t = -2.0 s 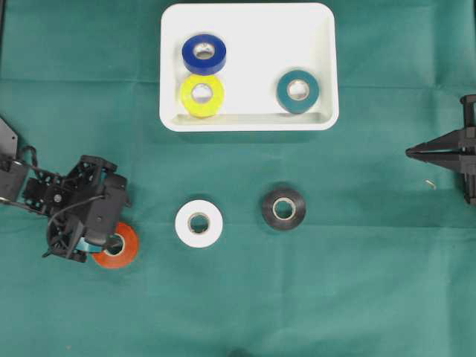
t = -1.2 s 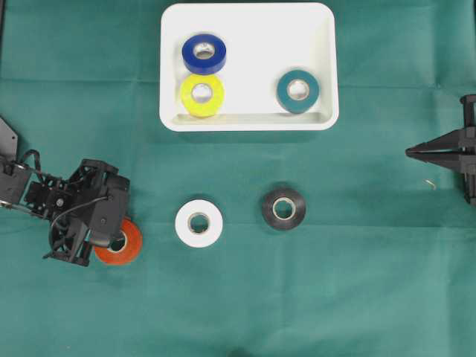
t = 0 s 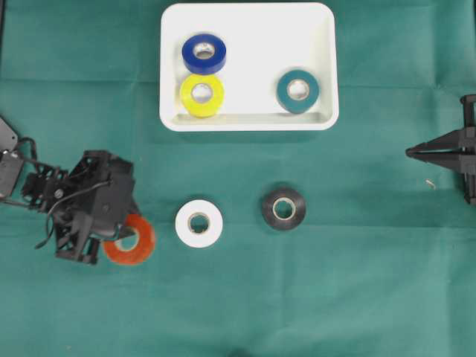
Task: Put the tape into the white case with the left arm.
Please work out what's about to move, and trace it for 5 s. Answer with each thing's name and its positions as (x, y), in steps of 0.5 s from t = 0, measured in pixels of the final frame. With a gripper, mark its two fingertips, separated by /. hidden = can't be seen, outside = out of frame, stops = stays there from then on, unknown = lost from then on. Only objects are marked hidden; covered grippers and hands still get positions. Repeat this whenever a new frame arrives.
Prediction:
red tape roll: (129, 239) (179, 184) (219, 122) (246, 92) (250, 87) (252, 89) stops
robot's left gripper: (138, 218)/(135, 231) (182, 162)/(182, 174) (220, 100)/(221, 112) (247, 67)/(249, 80) (250, 64)/(252, 76) (248, 51)/(254, 89) (241, 52)/(248, 96) (233, 65)/(237, 114) (195, 99)/(193, 149) (155, 116)/(150, 168) (128, 119)/(123, 171)

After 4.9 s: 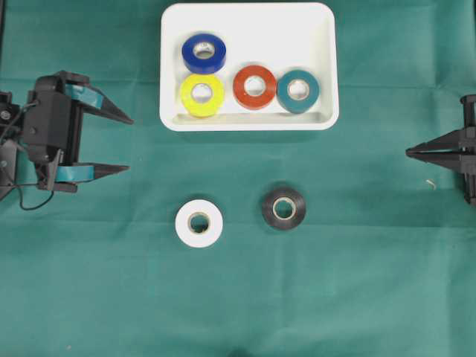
black tape roll: (283, 208) (283, 208) (283, 208) (283, 208) (283, 208) (283, 208) (283, 208) (283, 208) (282, 208) (282, 206) (282, 196)
robot's left gripper: (132, 119)/(126, 170) (127, 120)/(121, 171) (137, 127)/(130, 177) (200, 145)/(191, 195) (250, 163)/(247, 212) (274, 172)/(276, 218) (280, 173)/(284, 216) (283, 173)/(287, 214) (285, 187)/(286, 199) (286, 185)/(287, 198) (287, 174)/(288, 187)

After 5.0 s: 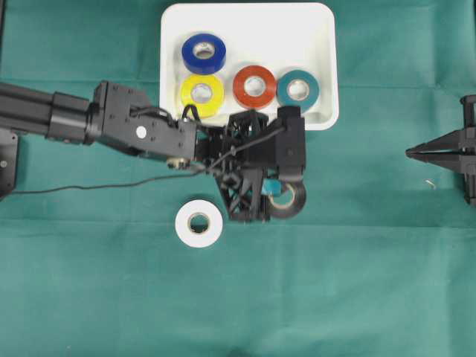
black tape roll: (282, 196) (277, 110) (260, 60) (250, 44) stops
robot's left gripper: (287, 174)/(288, 187) (279, 88)/(281, 100) (253, 30)/(257, 41) (248, 21)/(252, 32) (242, 13)/(257, 50) (240, 14)/(256, 55) (234, 60)/(243, 108) (201, 98)/(202, 150) (167, 118)/(163, 172) (135, 119)/(130, 173) (130, 120)/(126, 174)

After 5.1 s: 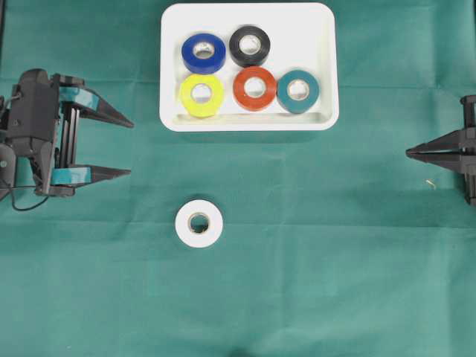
white tape roll: (199, 223) (199, 223) (199, 223) (199, 223) (199, 223) (199, 223) (199, 223) (198, 222) (195, 221) (199, 215) (236, 146)
robot's left gripper: (131, 121)/(126, 174) (147, 138)/(140, 189) (165, 147)/(157, 197) (190, 168)/(181, 216) (208, 175)/(199, 221) (210, 178)/(201, 223) (212, 179)/(203, 223) (207, 198)/(205, 211) (205, 200)/(202, 214) (204, 201)/(201, 216) (238, 121)/(239, 135)

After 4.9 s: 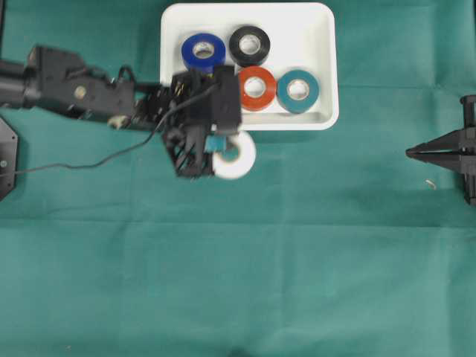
white tape roll: (231, 154) (266, 105) (290, 75) (293, 68) (296, 62) stops
robot's left gripper: (233, 133)/(233, 147) (269, 81)/(270, 95) (290, 50)/(293, 63) (291, 43)/(295, 65) (282, 31)/(291, 76) (269, 42)/(276, 92) (251, 97)/(250, 150) (225, 136)/(219, 189) (214, 140)/(207, 193) (187, 138)/(179, 191) (171, 139)/(164, 191)

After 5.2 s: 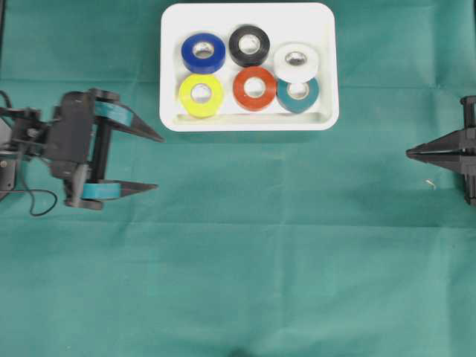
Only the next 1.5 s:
robot's left gripper: (161, 137)/(153, 189) (99, 124)/(91, 180) (67, 123)/(59, 178) (69, 126)/(61, 180)

